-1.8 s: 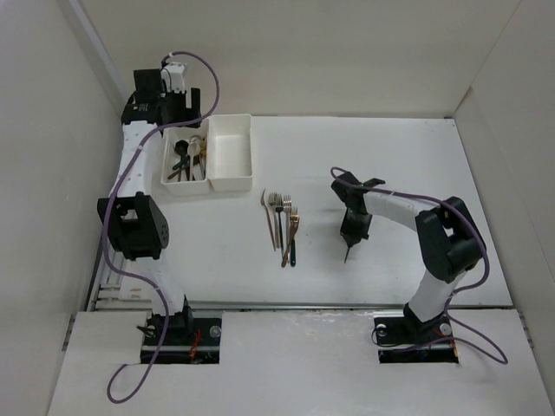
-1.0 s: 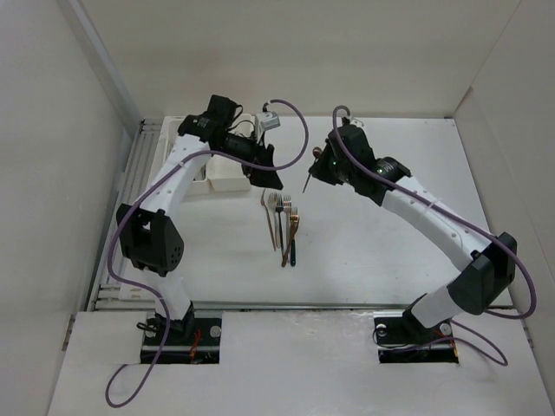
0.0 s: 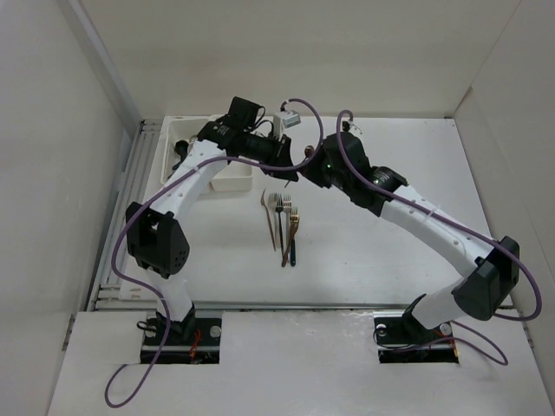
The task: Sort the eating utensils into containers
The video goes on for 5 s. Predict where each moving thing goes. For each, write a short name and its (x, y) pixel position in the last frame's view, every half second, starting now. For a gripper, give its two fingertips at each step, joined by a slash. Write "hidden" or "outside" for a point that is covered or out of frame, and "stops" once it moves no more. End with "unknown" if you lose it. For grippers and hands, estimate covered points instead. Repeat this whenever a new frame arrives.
small copper spoon: (299, 165) (189, 154) (193, 155) (197, 156) (199, 156) (199, 156) (199, 156) hidden hidden (199, 156) (199, 156)
copper fork: (268, 218) (268, 218) (268, 218) (268, 218) (268, 218) (268, 218) (267, 219) (237, 135) (232, 137) (232, 154) (232, 153)
robot's left gripper: (297, 177)/(298, 178) (192, 142)/(194, 142) (178, 150)/(200, 150) (157, 130)/(184, 131) (172, 156)/(197, 157) (169, 155)/(194, 156) (175, 155)/(200, 157) (189, 158)/(211, 162) (172, 159)/(198, 162) (165, 160)/(191, 162) (132, 170)/(159, 164)
robot's right gripper: (298, 167)/(298, 167) (287, 184)/(304, 189) (290, 206)/(304, 208) (287, 230)/(290, 230) (267, 220)/(275, 219) (265, 218)/(270, 217) (267, 217)/(267, 217) (238, 132)/(238, 132) (240, 149)/(240, 149) (230, 146)/(254, 144) (285, 224)/(292, 223)

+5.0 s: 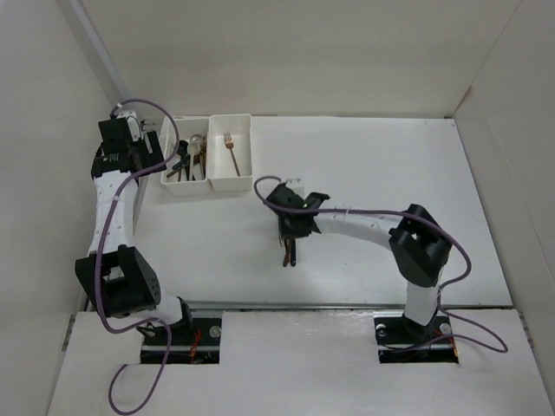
gold fork with dark handle: (294, 237) (294, 237) (295, 230) (297, 206) (289, 181) (264, 166) hidden (248, 156) (248, 156) hidden hidden
brown wooden fork: (290, 240) (288, 242) (286, 235) (267, 227) (248, 223) (247, 223) (246, 224) (246, 224) (248, 222) (226, 148) hidden
robot's right gripper: (287, 233)/(295, 232) (292, 249)/(297, 248) (296, 244)/(296, 244) (297, 203)/(298, 202) (268, 161)/(270, 161) (232, 151)/(241, 150) (225, 166)/(248, 158) (245, 237)/(258, 228) (255, 233)/(255, 233) (230, 161)/(230, 161) (240, 156)/(247, 155)

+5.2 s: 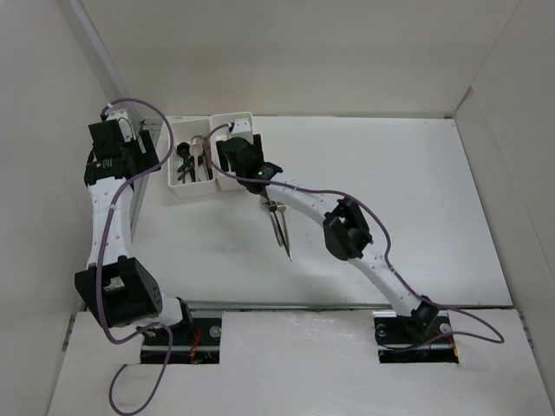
slim silver fork: (284, 225) (284, 225) (284, 225) (284, 225) (275, 184) (259, 141) (242, 137) (243, 153) (243, 153) (243, 153) hidden
silver fork: (272, 218) (272, 218) (272, 218) (272, 218) (270, 219) (269, 219) (269, 219) (269, 219) (267, 220) (260, 208) (236, 137)
robot's right gripper: (228, 156)/(251, 152) (258, 171)/(268, 169) (279, 222)/(285, 221) (284, 229)/(288, 228) (290, 222)/(290, 222) (247, 106)/(247, 106) (227, 150)/(250, 145) (251, 139)/(253, 139) (269, 225)/(273, 224) (264, 220)/(264, 220) (238, 159)/(238, 159)

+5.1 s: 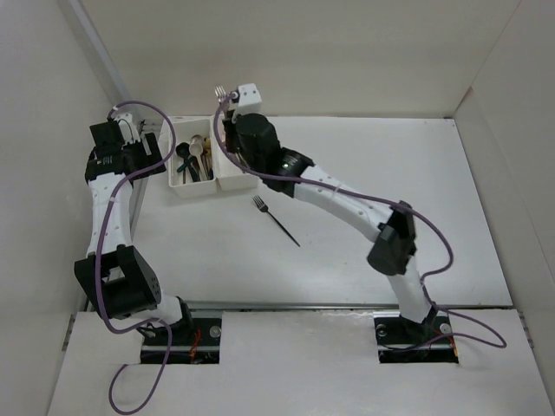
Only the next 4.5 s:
silver fork: (230, 120) hidden hidden (243, 152) (243, 152) (243, 152) hidden hidden hidden (243, 152)
black fork: (276, 220) (276, 220) (276, 220) (276, 220) (274, 224) (236, 124) hidden hidden hidden (238, 152)
robot's left gripper: (136, 172)/(162, 165) (136, 173)/(163, 167) (136, 173)/(163, 167) (136, 173)/(162, 167) (136, 173)/(162, 167) (136, 173)/(162, 167) (135, 173)/(162, 167) (136, 175)/(162, 168) (133, 175)/(160, 168) (119, 177)/(146, 169)
robot's right gripper: (228, 126)/(228, 126) (233, 152)/(245, 149) (226, 147)/(253, 135) (271, 223)/(287, 212) (273, 220)/(273, 220) (233, 140)/(233, 140) (227, 135)/(234, 133) (224, 125)/(252, 117) (359, 108)/(389, 120) (389, 125)/(416, 142)

